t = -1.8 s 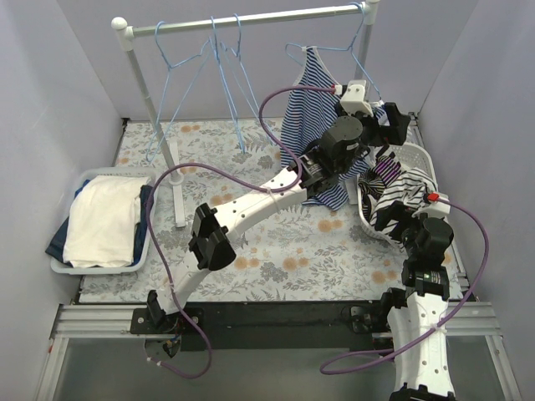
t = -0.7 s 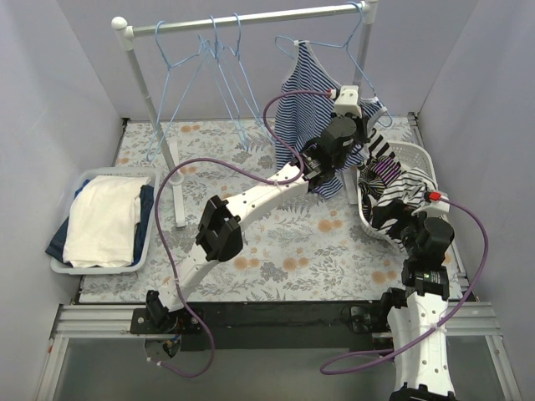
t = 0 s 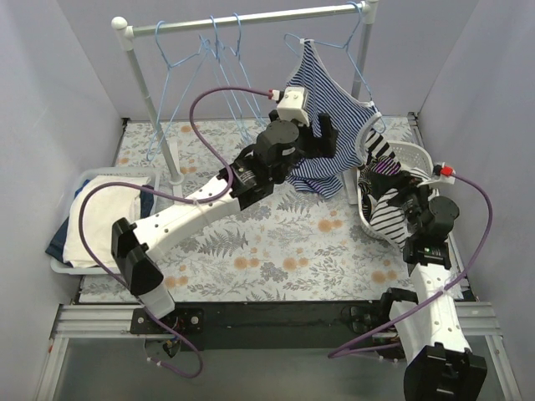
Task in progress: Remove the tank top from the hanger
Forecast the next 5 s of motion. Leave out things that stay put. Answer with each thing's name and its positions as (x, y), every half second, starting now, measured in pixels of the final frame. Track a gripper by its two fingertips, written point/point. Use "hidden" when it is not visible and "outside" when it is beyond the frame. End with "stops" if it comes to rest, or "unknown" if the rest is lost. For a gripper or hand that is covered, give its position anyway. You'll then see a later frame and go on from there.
blue and white striped tank top: (324, 127) (324, 127) (324, 128) (322, 129) (318, 131) (303, 138) (302, 140) (301, 139) (310, 132) (313, 135) (302, 157)
light blue wire hanger: (339, 63) (339, 63) (339, 63) (338, 66) (328, 70) (299, 79) (301, 79) (305, 77) (310, 80) (310, 91) (300, 118)
robot's left gripper: (306, 129)/(337, 132) (297, 152)/(327, 156) (296, 161)/(325, 165) (297, 162)/(326, 166) (294, 163)/(323, 168) (300, 106)/(336, 106) (303, 120)/(335, 117) (327, 118)/(330, 118) (317, 111)/(320, 111) (311, 99)/(314, 99) (295, 108)/(298, 108)
robot's right gripper: (372, 171)/(394, 176) (358, 150)/(386, 150) (367, 138)/(396, 141) (359, 129)/(378, 128) (356, 131)/(356, 131) (331, 137)/(331, 137) (328, 140)/(328, 140) (322, 143)/(325, 142) (338, 151)/(358, 146) (340, 173)/(358, 170) (350, 182)/(367, 181)

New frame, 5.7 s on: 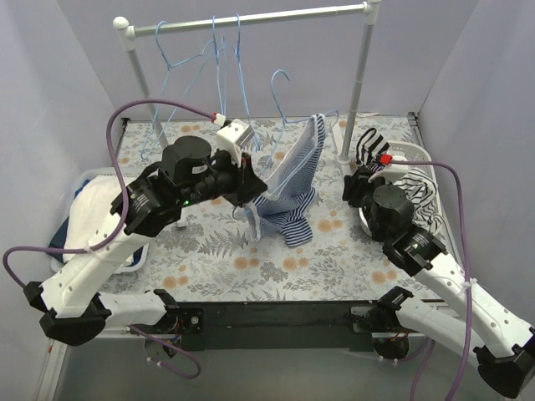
blue and white striped tank top: (288, 190) (289, 214) (288, 216) (290, 216) (292, 217) (292, 219) (291, 221) (289, 222) (287, 223) (285, 224) (282, 225)
light blue wire hanger: (287, 157) (278, 195) (280, 195) (283, 196) (287, 197) (287, 200) (284, 204) (280, 207) (278, 209) (276, 210) (274, 212)
robot's left gripper: (266, 185)/(268, 186) (262, 221)/(264, 222) (265, 219)/(267, 220) (268, 221)/(270, 222) (266, 225)/(268, 227) (257, 221)/(259, 222) (255, 220)/(257, 221) (250, 219)/(252, 220) (252, 220)/(254, 221) (250, 220)/(252, 221) (245, 220)/(247, 221)
robot's right gripper: (346, 175)/(360, 176) (328, 168)/(338, 167) (315, 177)/(323, 175) (320, 176)/(320, 176) (350, 167)/(350, 167) (347, 172)/(347, 172) (341, 193)/(341, 193) (336, 195)/(336, 195) (337, 201)/(337, 201) (338, 202)/(338, 202) (331, 201)/(331, 201)

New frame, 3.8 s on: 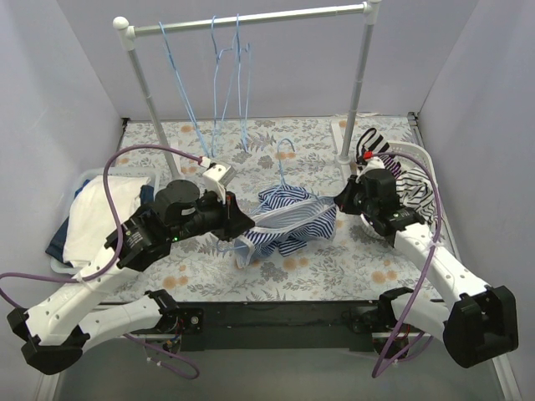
blue and white striped tank top: (288, 223) (285, 224) (283, 225) (281, 225) (280, 226) (275, 232) stops
light blue wire hanger: (278, 208) (276, 210) (275, 211) (275, 202) (278, 183) (280, 200) (292, 207) (303, 201) (315, 188) (315, 180) (309, 180)
robot's left gripper: (252, 220)/(254, 221) (251, 220)/(253, 221) (245, 221)/(247, 222) (247, 212)/(249, 213) (257, 202)/(259, 203) (266, 214)/(268, 215) (274, 221)/(276, 222) (273, 217)/(280, 221) (248, 226)/(254, 227) (231, 227)/(260, 229) (248, 245)/(272, 249)
robot's right gripper: (337, 199)/(337, 199) (335, 202)/(335, 202) (334, 199)/(334, 199) (328, 211)/(330, 211) (322, 211)/(331, 210) (312, 189)/(320, 187) (295, 178)/(304, 175) (299, 171)/(299, 171) (318, 162)/(318, 162) (321, 147)/(321, 147) (315, 150)/(315, 150)

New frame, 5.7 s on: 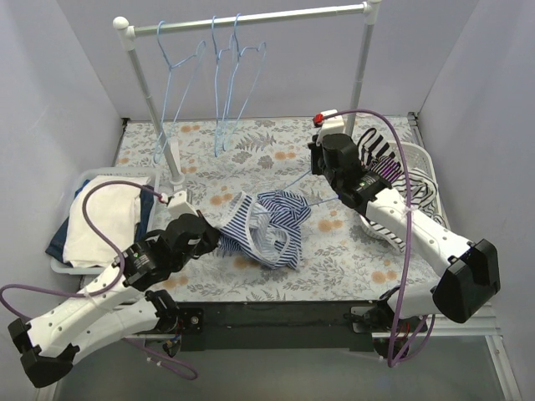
blue and white striped tank top: (266, 228) (260, 233) (257, 236) stops
light blue wire hanger: (308, 180) (309, 181) (309, 182) (309, 184) (296, 179) (286, 154) (289, 108) (288, 75) (284, 75) (282, 72) (282, 77)
robot's left gripper: (218, 232)/(219, 232) (206, 227)/(237, 220) (249, 205)/(278, 213) (274, 221)/(275, 222) (268, 220)/(270, 221) (258, 204)/(260, 205) (263, 155)/(265, 155) (273, 129)/(275, 130) (269, 127)/(271, 127) (243, 153)/(278, 158) (202, 169)/(238, 170)
robot's right gripper: (315, 152)/(315, 152) (316, 150)/(316, 150) (312, 150)/(312, 150) (311, 152)/(311, 152) (307, 157)/(314, 154) (328, 154)/(343, 151) (331, 183)/(346, 182) (317, 195)/(331, 193) (315, 197)/(328, 195) (291, 218)/(310, 212) (256, 229)/(273, 221)

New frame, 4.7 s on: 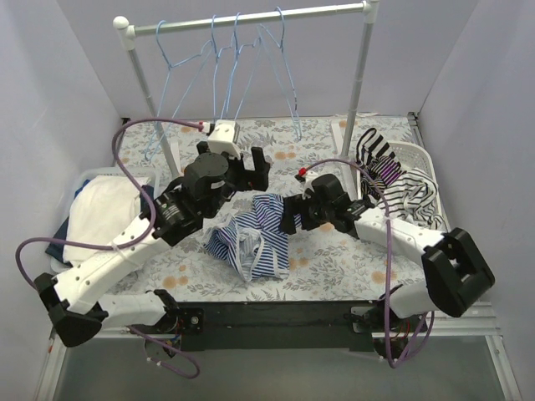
blue and white striped tank top: (257, 236) (257, 236) (253, 240) (277, 242) (335, 203) (400, 166) (411, 167) (402, 173) (402, 178) (397, 183) (393, 186)
light blue wire hanger: (282, 69) (282, 81) (282, 77) (282, 76) (280, 77) (281, 76) (280, 77) stops
robot's left gripper: (233, 159)/(269, 163) (200, 176)/(235, 175) (200, 183)/(235, 181) (199, 186)/(234, 185) (206, 188)/(240, 188) (215, 188)/(249, 189) (219, 187)/(252, 188) (230, 196)/(262, 201) (231, 214)/(262, 217) (234, 202)/(264, 203) unknown
robot's right gripper: (279, 227)/(299, 221) (250, 232)/(267, 223) (249, 240)/(267, 229) (273, 233)/(273, 233) (336, 192)/(336, 192) (415, 162)/(415, 162) (412, 157)/(412, 157) (387, 179)/(409, 191) (359, 182)/(387, 182) (325, 208)/(350, 199) unknown

